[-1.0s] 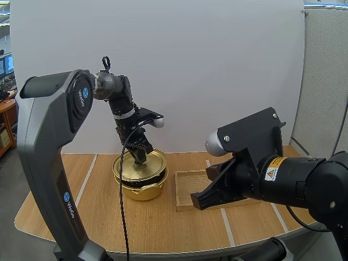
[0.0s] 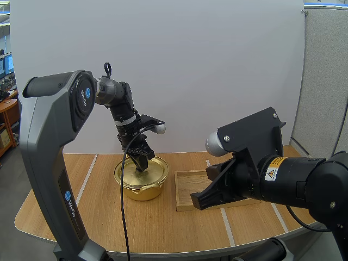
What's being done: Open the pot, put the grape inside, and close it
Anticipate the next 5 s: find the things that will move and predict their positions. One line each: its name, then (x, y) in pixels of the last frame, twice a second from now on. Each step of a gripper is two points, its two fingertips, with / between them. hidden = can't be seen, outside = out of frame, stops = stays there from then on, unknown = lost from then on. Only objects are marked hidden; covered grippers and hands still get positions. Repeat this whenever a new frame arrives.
left gripper: (143, 170)/(144, 164) (145, 152)/(147, 142) (147, 135)/(150, 120) (134, 97)/(135, 78) (118, 74)/(114, 53) (113, 115)/(99, 88) (121, 165)/(99, 135) (121, 158)/(92, 134) (121, 171)/(90, 139) (129, 193)/(98, 160) (131, 203)/(101, 170)
right gripper: (196, 201)/(209, 173) (196, 201)/(209, 173) (196, 201)/(209, 173) (196, 201)/(209, 173) (196, 201)/(209, 173) (196, 198)/(211, 171) (200, 181)/(220, 156) (207, 161)/(233, 135) (210, 164)/(237, 135) (208, 182)/(234, 153) (206, 198)/(232, 168)

